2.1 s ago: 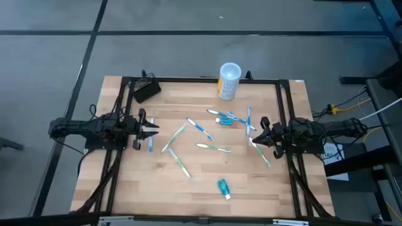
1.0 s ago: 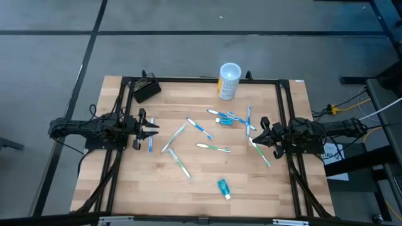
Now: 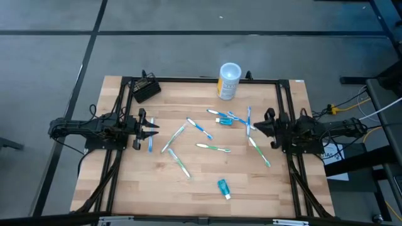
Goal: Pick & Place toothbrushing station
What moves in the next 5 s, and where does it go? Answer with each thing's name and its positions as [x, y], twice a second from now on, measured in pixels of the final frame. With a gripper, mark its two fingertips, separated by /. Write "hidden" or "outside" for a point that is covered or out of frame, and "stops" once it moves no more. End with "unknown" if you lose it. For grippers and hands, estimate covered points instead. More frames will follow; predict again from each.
robot's left gripper: [160, 128]/[159, 132] [160, 128]/[159, 132] [158, 125]/[157, 130] [157, 111]/[157, 113] [143, 121]/[140, 124] [147, 90]/[147, 96] [143, 75]/[147, 79] [148, 88]/[152, 91] [145, 84]/[150, 87] [146, 84]/[150, 86] [149, 82]/[153, 85]
robot's right gripper: [254, 125]/[254, 124] [254, 120]/[254, 120] [255, 114]/[255, 114] [256, 113]/[256, 113] [281, 109]/[280, 109] [271, 110]/[271, 110] [272, 115]/[273, 114] [262, 113]/[266, 113] [253, 110]/[260, 110] [249, 111]/[255, 110] [248, 108]/[254, 107]

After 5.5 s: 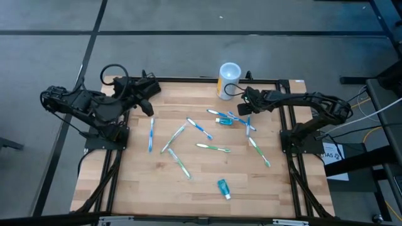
blue and white toothbrush: [249, 122] [244, 124] [238, 126] [222, 129] [207, 132] [204, 131] [204, 131] [204, 131] [205, 131] [206, 129] [202, 119]
robot's left gripper: [152, 81]/[156, 84] [152, 81]/[156, 84] [148, 80]/[152, 84] [155, 99]/[158, 103] [180, 105]/[182, 111] [191, 108]/[192, 117] [194, 108]/[195, 116] [199, 111]/[198, 117] [198, 114]/[198, 115] [198, 113]/[198, 113] [194, 105]/[194, 105]
robot's right gripper: [248, 110]/[254, 109] [248, 111]/[249, 111] [240, 109]/[240, 109] [224, 107]/[224, 107] [204, 116]/[204, 116] [200, 115]/[200, 115] [200, 115]/[200, 115] [199, 116]/[199, 116] [199, 116]/[199, 116] [199, 115]/[199, 115] [200, 117]/[199, 112]

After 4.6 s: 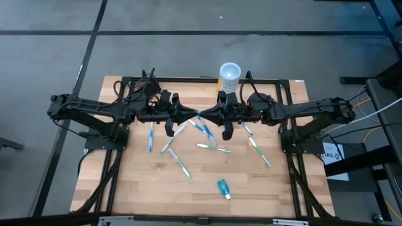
blue and white toothbrush: [207, 129] [200, 116] [158, 87] hidden hidden hidden hidden hidden hidden hidden hidden
robot's left gripper: [198, 112]/[198, 112] [191, 101]/[191, 102] [156, 83]/[156, 83] [135, 67]/[135, 67] [137, 59]/[137, 59] [144, 57]/[144, 57] [144, 59]/[144, 59] [146, 65]/[146, 65] [145, 67]/[147, 68] [143, 61]/[150, 62] [161, 74]/[165, 77]
robot's right gripper: [199, 115]/[199, 114] [200, 118]/[200, 112] [215, 113]/[215, 108] [216, 111]/[217, 107] [216, 111]/[217, 106] [218, 109]/[219, 104] [221, 107]/[222, 102] stops

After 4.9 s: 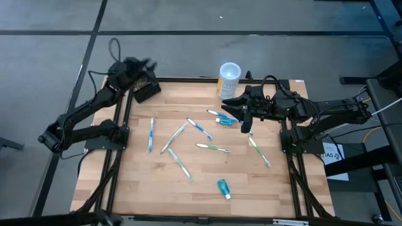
blue and white toothbrush: [151, 135] [151, 135] [151, 135] [151, 135] [151, 135] [151, 135] [152, 133] [161, 124] [156, 98] [151, 79] [150, 69]
robot's left gripper: [153, 61]/[158, 64] [159, 107]/[162, 110] [147, 123]/[152, 123] [146, 122]/[155, 122] [150, 120]/[157, 120] [150, 121]/[157, 121] [152, 121]/[155, 121] [162, 110]/[164, 110] [149, 81]/[151, 81] [145, 63]/[147, 63] [145, 54]/[147, 55]
robot's right gripper: [221, 107]/[222, 102] [225, 107]/[226, 103] [225, 108]/[226, 103] [229, 108]/[230, 104] [232, 108]/[233, 103] stops

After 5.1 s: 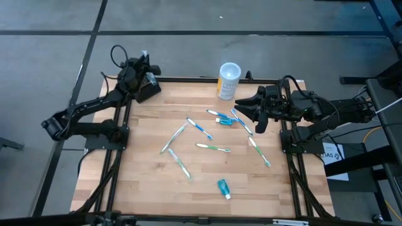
blue and white toothbrush: [150, 68] [149, 67] [148, 67] [149, 68] [151, 71] [151, 75] [151, 79] stops
robot's left gripper: [146, 54]/[148, 54] [147, 54]/[149, 54] [144, 52]/[146, 53] [144, 53]/[146, 53] [149, 57]/[151, 57] [151, 64]/[155, 64] [149, 65]/[154, 66] [144, 68]/[148, 70] [150, 60]/[156, 63] [155, 61]/[160, 64] [155, 61]/[161, 63]

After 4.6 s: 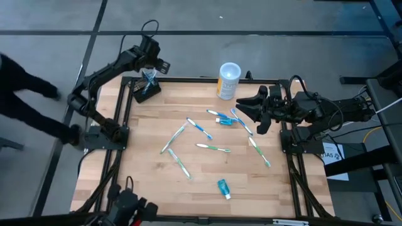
robot's left gripper: [157, 61]/[161, 63] [155, 62]/[161, 64] [155, 66]/[160, 68] [156, 66]/[157, 67] [158, 61]/[158, 61] [151, 56]/[151, 56] [150, 67]/[150, 67] [153, 66]/[154, 66] [175, 98]/[176, 100] [194, 130]/[193, 135] [206, 133]/[204, 138]

